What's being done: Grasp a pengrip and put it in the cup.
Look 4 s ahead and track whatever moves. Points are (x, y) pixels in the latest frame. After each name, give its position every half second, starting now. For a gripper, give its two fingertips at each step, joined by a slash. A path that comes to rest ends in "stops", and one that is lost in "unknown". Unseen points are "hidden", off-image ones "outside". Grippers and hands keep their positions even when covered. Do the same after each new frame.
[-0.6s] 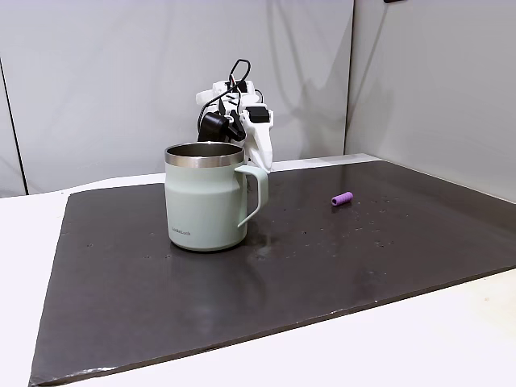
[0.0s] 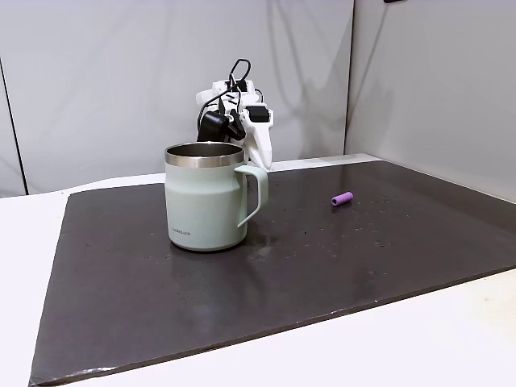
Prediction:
purple pen grip: (342, 198) (342, 198) (342, 198) (343, 199) (345, 199) (344, 199) (331, 186) (287, 132) (231, 96)
white robot gripper: (268, 171)/(264, 169) (297, 172)/(287, 172) (325, 174)/(310, 174) (344, 184)/(325, 183) (348, 203)/(330, 199) (347, 203)/(335, 200) (332, 189)/(327, 187) (287, 134)/(285, 132) (229, 98)/(230, 95)

